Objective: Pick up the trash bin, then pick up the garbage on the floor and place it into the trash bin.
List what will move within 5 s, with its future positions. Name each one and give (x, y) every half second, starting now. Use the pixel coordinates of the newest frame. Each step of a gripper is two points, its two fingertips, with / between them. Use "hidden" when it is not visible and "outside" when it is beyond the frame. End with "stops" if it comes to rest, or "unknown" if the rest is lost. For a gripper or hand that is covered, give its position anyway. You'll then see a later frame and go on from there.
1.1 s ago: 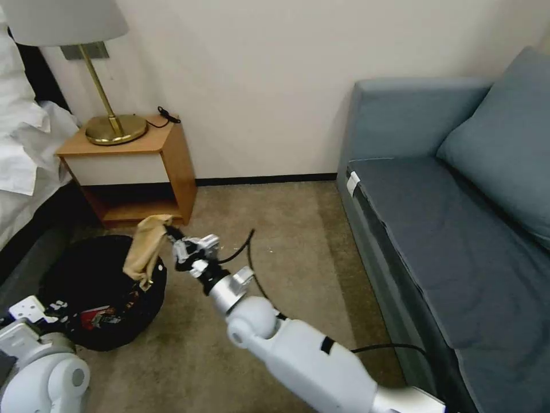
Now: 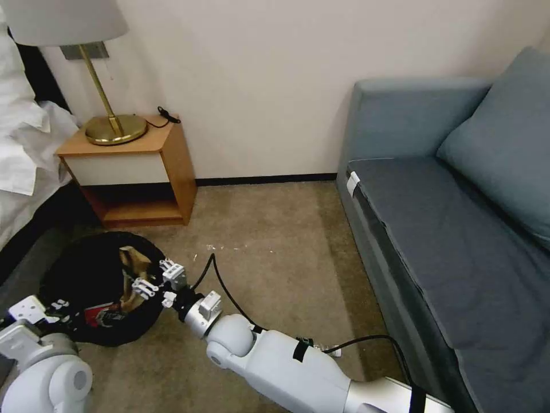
crumpled brown paper bag: (134, 277) (115, 292) (103, 294) (101, 292) (98, 293) (101, 292) (108, 293) (113, 293) (115, 292) (115, 290) (115, 286)
plastic bottle with green label: (313, 349) (313, 349) (313, 349) (313, 349) (313, 348) (311, 339) (262, 271) (182, 227) (130, 236) (126, 275) (122, 303)
red packet: (101, 315) (96, 313) (91, 311) (89, 308) (87, 308) (89, 309) (97, 309) (103, 308) stops
green and black snack wrapper: (137, 288) (135, 283) (132, 280) (130, 278) (128, 279) (131, 278) (137, 279) (142, 279) stops
robot's left gripper: (51, 298)/(53, 296) (48, 295)/(50, 293) (44, 293)/(46, 291) (40, 291)/(43, 289) (41, 291)/(43, 290) (42, 292)/(44, 291) (50, 291)/(52, 290) (56, 291)/(58, 290) stops
robot's right gripper: (142, 252)/(120, 268) (207, 225)/(171, 243) (294, 286)/(274, 314) (320, 321)/(307, 350) (320, 330)/(307, 359) (320, 335)/(313, 352) (268, 267)/(262, 273) (169, 214)/(160, 220) (139, 245)/(129, 252) (132, 260)/(107, 282) (156, 220)/(120, 247)

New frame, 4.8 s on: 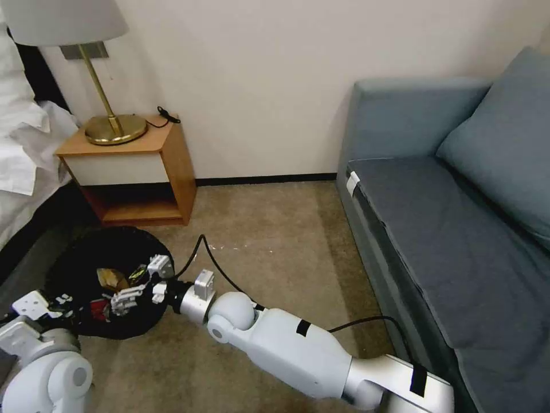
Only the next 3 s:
trash bin with black liner: (109, 282) (112, 280) (117, 288) (121, 304) (123, 310) stops
crumpled brown paper bag: (114, 286) (119, 285) (124, 296) (125, 315) hidden hidden hidden
plastic bottle with green label: (121, 302) (123, 303) (126, 310) (127, 323) hidden hidden hidden
red packet: (103, 309) (110, 306) (118, 304) hidden hidden hidden hidden
green and black snack wrapper: (142, 277) (146, 275) (150, 280) (149, 294) (150, 298) (150, 299) hidden
robot's left gripper: (57, 292)/(59, 290) (66, 290)/(68, 289) (76, 297)/(77, 296) (79, 336)/(80, 334) (32, 337)/(51, 316) (40, 246)/(94, 234) (125, 260)/(168, 251)
robot's right gripper: (129, 253)/(95, 284) (229, 184)/(196, 204) (309, 197)/(273, 204) (326, 215)/(288, 220) (326, 220)/(288, 224) (335, 229)/(295, 235) (381, 232)/(337, 234)

